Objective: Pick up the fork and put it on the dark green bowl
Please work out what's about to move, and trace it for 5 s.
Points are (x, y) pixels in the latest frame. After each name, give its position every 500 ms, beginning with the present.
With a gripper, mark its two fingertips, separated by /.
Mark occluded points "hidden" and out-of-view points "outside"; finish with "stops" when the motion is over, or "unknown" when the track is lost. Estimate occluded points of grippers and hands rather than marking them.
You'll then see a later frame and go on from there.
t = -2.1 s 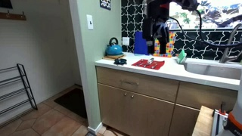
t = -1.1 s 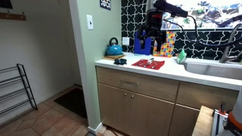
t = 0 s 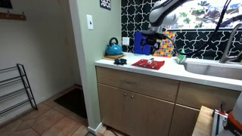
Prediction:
silver fork: (140, 63) (140, 63) (140, 63) (140, 63) (140, 63) (140, 63) (140, 63) (140, 63) (139, 62) (139, 61) (134, 58)
gripper: (153, 54)/(143, 51) (153, 54)/(143, 51) (152, 55)/(143, 52) (149, 58)/(141, 55) (146, 60)/(140, 58) (144, 61)/(139, 59) (143, 62)/(139, 60) (142, 63)/(139, 62) (142, 63)/(139, 62) (141, 62)/(140, 62) (136, 56)/(135, 56)

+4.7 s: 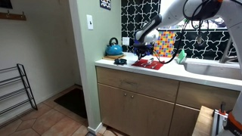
silver fork: (138, 60) (132, 56) (126, 53) (124, 56) (121, 58) (121, 60) (121, 60) stops
gripper: (140, 60)/(139, 59) (132, 53)/(131, 53) (129, 52)/(128, 51) (127, 53)/(126, 53) (123, 57)/(122, 56) (122, 59)/(121, 59) (122, 60)/(121, 60) (121, 61)/(121, 61) (122, 61)/(121, 61) (123, 61)/(119, 60) (126, 58)/(118, 56)

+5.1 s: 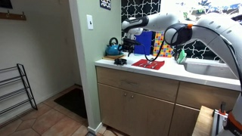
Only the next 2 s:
gripper: (128, 57)/(120, 55) (136, 52)/(127, 51) (142, 50)/(133, 48) (145, 47)/(136, 45) (148, 41)/(138, 41)

